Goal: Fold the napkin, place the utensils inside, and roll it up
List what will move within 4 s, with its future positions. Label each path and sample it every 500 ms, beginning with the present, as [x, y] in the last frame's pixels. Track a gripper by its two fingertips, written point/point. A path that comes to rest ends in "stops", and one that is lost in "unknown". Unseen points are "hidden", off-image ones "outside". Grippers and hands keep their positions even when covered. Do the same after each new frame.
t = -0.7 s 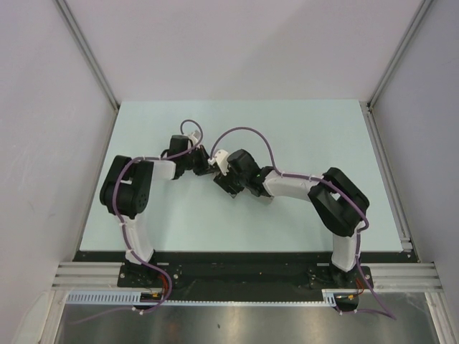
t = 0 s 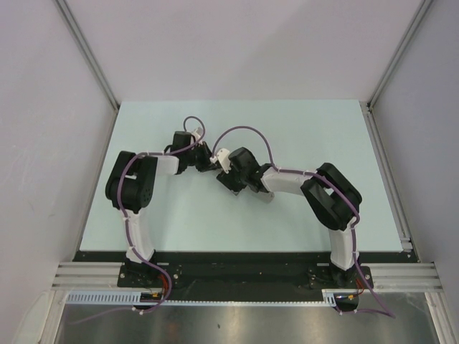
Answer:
rolled grey napkin: [244, 180] [244, 180] [244, 180] [245, 179] [257, 175] [280, 165] [288, 162] stops
robot's left gripper: [222, 165]/[222, 165] [223, 164]/[223, 164] [223, 164]/[223, 164] [216, 161]/[227, 155] [189, 148]/[201, 139] [187, 155]/[200, 146] [180, 161]/[197, 152] [163, 153]/[183, 148] [156, 157]/[177, 156]
robot's right gripper: [230, 186]/[240, 174] [231, 184]/[241, 171] [230, 187]/[240, 174] [235, 182]/[241, 175] [252, 170]/[258, 167] [283, 157]/[291, 157] [276, 160]/[294, 159] [285, 143]/[306, 141] [303, 160]/[325, 161]

